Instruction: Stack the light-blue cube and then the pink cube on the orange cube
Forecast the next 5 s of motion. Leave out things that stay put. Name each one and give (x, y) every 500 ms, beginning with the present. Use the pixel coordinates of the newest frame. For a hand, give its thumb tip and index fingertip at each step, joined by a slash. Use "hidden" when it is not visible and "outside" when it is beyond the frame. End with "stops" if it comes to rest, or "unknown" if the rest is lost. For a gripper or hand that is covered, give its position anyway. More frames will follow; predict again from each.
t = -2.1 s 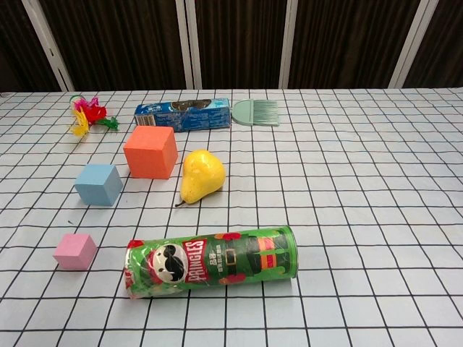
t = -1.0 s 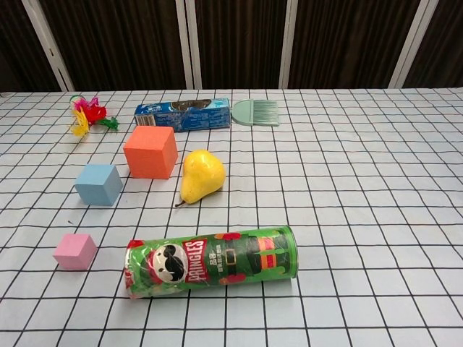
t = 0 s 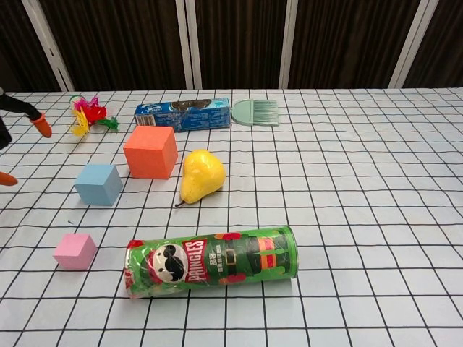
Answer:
light-blue cube: (99, 184) (99, 184) (99, 184) (99, 184) (99, 184) (99, 185) (99, 185) (99, 185) (99, 182) (86, 148) (92, 115)
robot hand: (16, 182)/(49, 136) (45, 187)/(72, 145) (59, 191)/(83, 154) (75, 195)/(96, 160) (85, 196)/(105, 164) (88, 197)/(107, 167) (90, 194)/(107, 168) (92, 192)/(108, 168) (92, 188)/(107, 165) (79, 154)/(94, 130) (87, 119)/(99, 96)

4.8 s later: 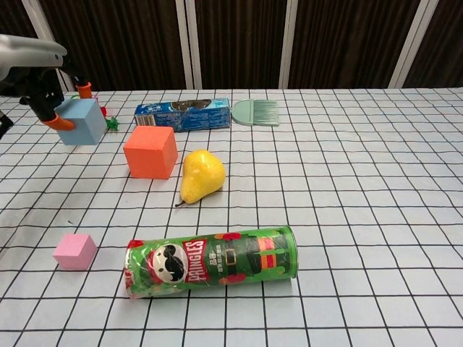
light-blue cube: (80, 121) (109, 104) (128, 114) (139, 116) (142, 119) (140, 121) (142, 124) stops
robot hand: (73, 127)/(88, 102) (107, 107)/(116, 86) (127, 118)/(135, 98) (137, 119)/(146, 99) (141, 121)/(150, 101) (139, 124)/(147, 104) (141, 127)/(149, 107) stops

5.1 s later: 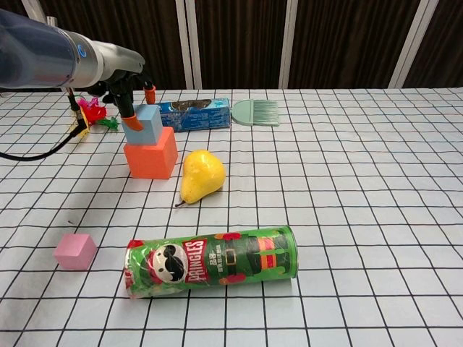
robot hand: (142, 129)/(151, 104) (127, 121)/(147, 78) (22, 110)/(52, 82) (19, 212)/(54, 183) (40, 254)/(82, 217) (46, 272)/(86, 232) (48, 272)/(83, 233) (46, 265)/(77, 227) (54, 262)/(81, 228) (60, 261)/(85, 231) (64, 257)/(85, 232)

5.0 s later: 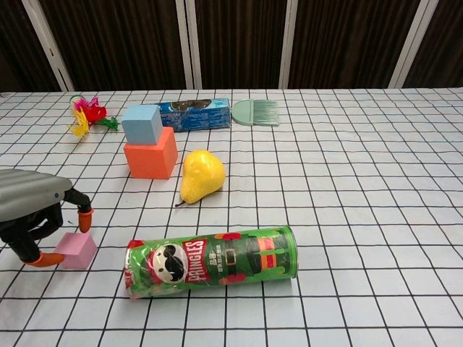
pink cube: (75, 250) (75, 246) (75, 228) (86, 150) (111, 96) (129, 90) (129, 95) (130, 100) (134, 101) stops
robot hand: (64, 257)/(85, 232) (64, 251)/(82, 229) (63, 232)/(80, 211) (74, 151)/(87, 133) (103, 96)/(112, 80) (122, 90)/(130, 74) (123, 95)/(130, 80) (125, 98)/(131, 85) (130, 100)/(135, 86) stops

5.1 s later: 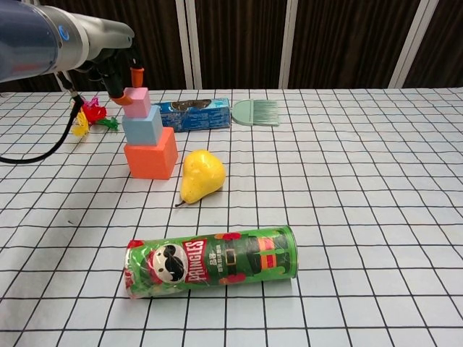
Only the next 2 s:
robot hand: (132, 102)/(137, 87) (130, 103)/(136, 87) (130, 110)/(146, 69) (38, 63)/(54, 28) outside

